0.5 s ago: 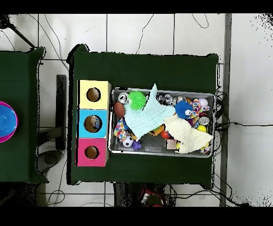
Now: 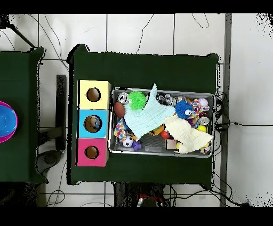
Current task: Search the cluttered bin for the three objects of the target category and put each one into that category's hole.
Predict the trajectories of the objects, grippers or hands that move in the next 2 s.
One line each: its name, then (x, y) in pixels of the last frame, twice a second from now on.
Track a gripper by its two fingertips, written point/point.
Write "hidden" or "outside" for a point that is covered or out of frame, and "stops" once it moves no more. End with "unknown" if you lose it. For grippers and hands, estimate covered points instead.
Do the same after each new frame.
gripper: (144, 189)/(152, 191) (149, 190)/(158, 193) (153, 191)/(162, 193) (156, 185)/(164, 187) (162, 178)/(169, 180)

